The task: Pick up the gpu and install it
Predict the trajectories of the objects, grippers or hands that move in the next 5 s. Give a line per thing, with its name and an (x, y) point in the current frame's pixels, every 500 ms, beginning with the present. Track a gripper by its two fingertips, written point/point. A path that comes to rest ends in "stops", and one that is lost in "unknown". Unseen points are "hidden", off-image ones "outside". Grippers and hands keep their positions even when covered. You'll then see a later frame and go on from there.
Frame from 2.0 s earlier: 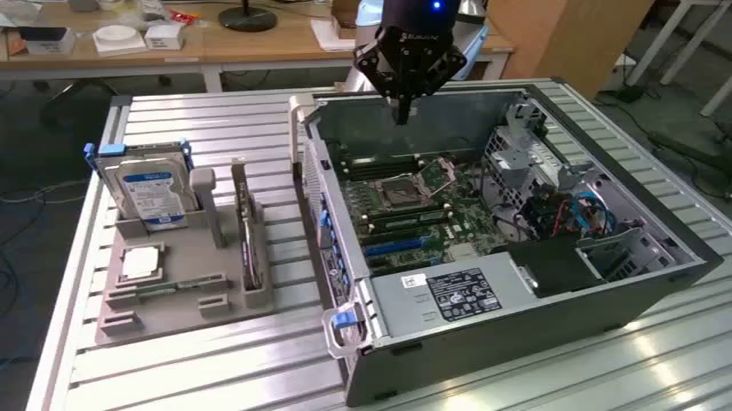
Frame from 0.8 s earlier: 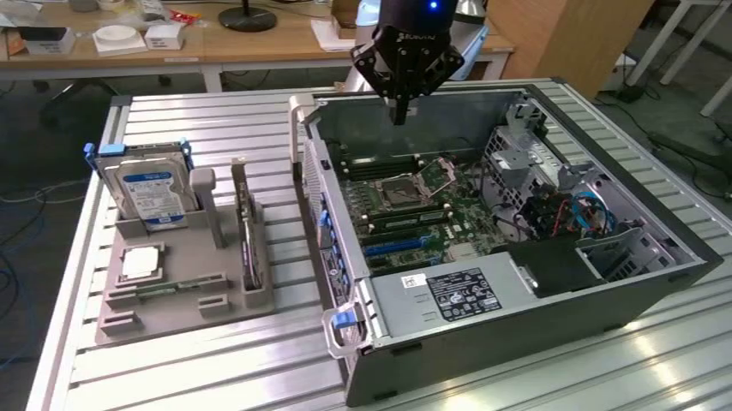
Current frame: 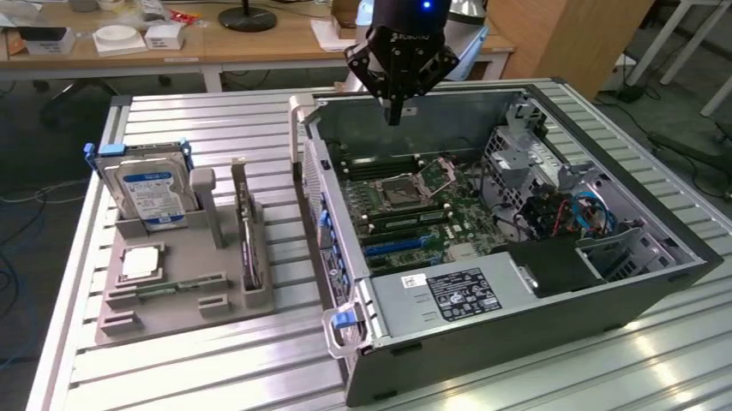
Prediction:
gripper: (390, 122)/(390, 122) (387, 123)/(387, 123) (383, 123)/(382, 123) (379, 124)/(378, 124) (374, 124)/(374, 124) (370, 124)/(370, 124) (365, 125)/(365, 125) (361, 125)/(360, 125) (357, 126)/(357, 126) (353, 126)/(353, 126) (347, 127)/(347, 127)

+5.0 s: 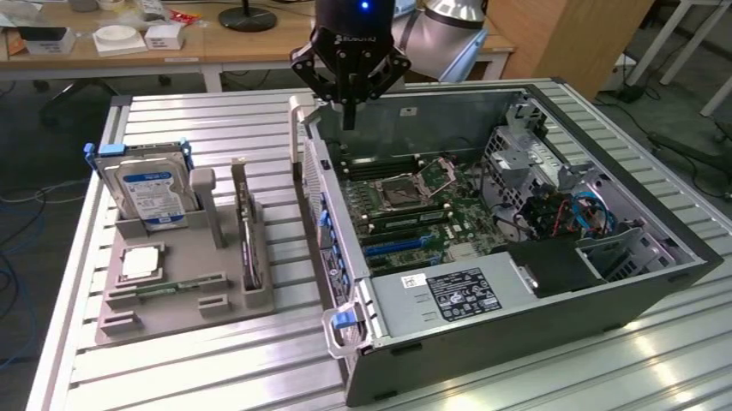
gripper: (347, 127)/(347, 127) (341, 128)/(341, 128) (335, 129)/(335, 129) (329, 130)/(329, 130) (322, 130)/(322, 130) (316, 131)/(316, 131) (310, 132)/(310, 132) (305, 133)/(305, 133) (300, 134)/(300, 134) (295, 135)/(295, 135) (287, 136)/(287, 136)

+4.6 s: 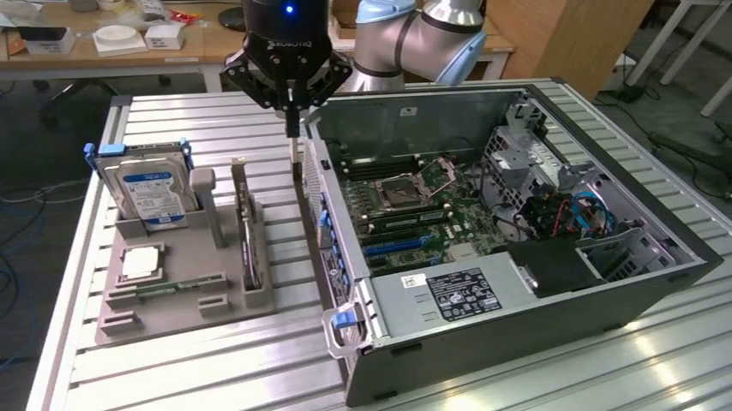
gripper: (294, 135)/(293, 135) (285, 136)/(285, 136) (276, 137)/(276, 137) (269, 138)/(269, 138) (265, 139)/(265, 139) (261, 139)/(260, 139) (255, 140)/(254, 140) (247, 141)/(247, 141) (240, 142)/(240, 142) (233, 143)/(233, 143) (228, 144)/(227, 144)

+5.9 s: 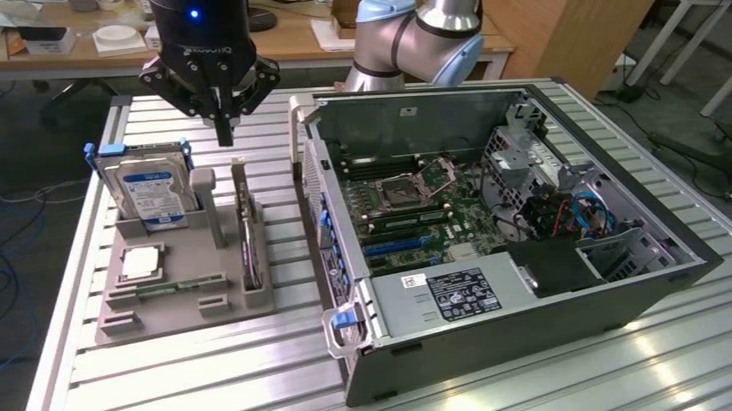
gripper: (227, 144)/(226, 144) (227, 144)/(226, 144) (233, 144)/(220, 144) (241, 143)/(212, 144) (245, 142)/(205, 145) (245, 142)/(204, 146) (244, 146)/(203, 151) (244, 149)/(203, 153) (245, 153)/(204, 158) (245, 157)/(205, 161) (246, 161)/(206, 166)

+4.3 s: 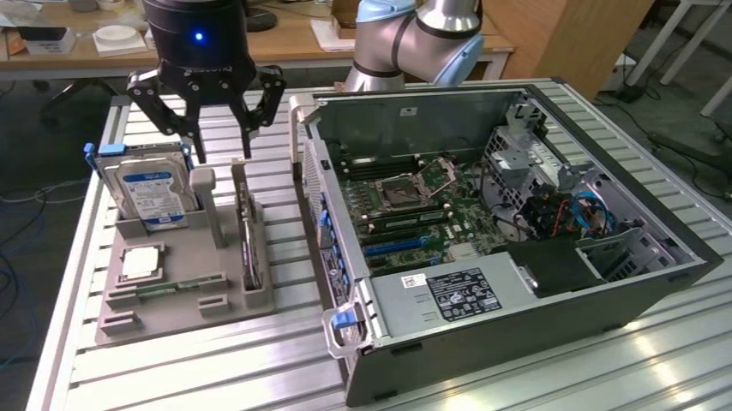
gripper: (245, 155)/(205, 160) (246, 160)/(206, 164) (246, 164)/(207, 168) (247, 168)/(208, 173) (248, 173)/(209, 177) (248, 177)/(210, 181) (249, 181)/(211, 185) (249, 185)/(211, 190) (250, 188)/(212, 193) (251, 192)/(213, 197) (251, 195)/(214, 200)

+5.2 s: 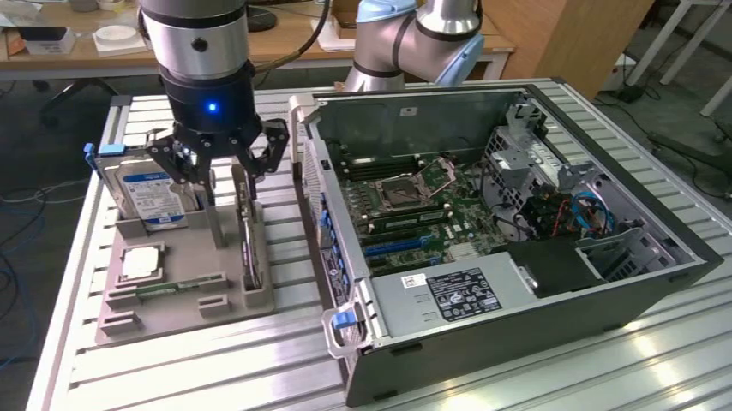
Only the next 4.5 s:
gripper: (251, 196)/(214, 202) (252, 200)/(215, 205) (252, 203)/(216, 208) (253, 206)/(216, 211) (253, 209)/(217, 214) (254, 212)/(218, 217) (254, 215)/(218, 221) (255, 217)/(219, 223) stops

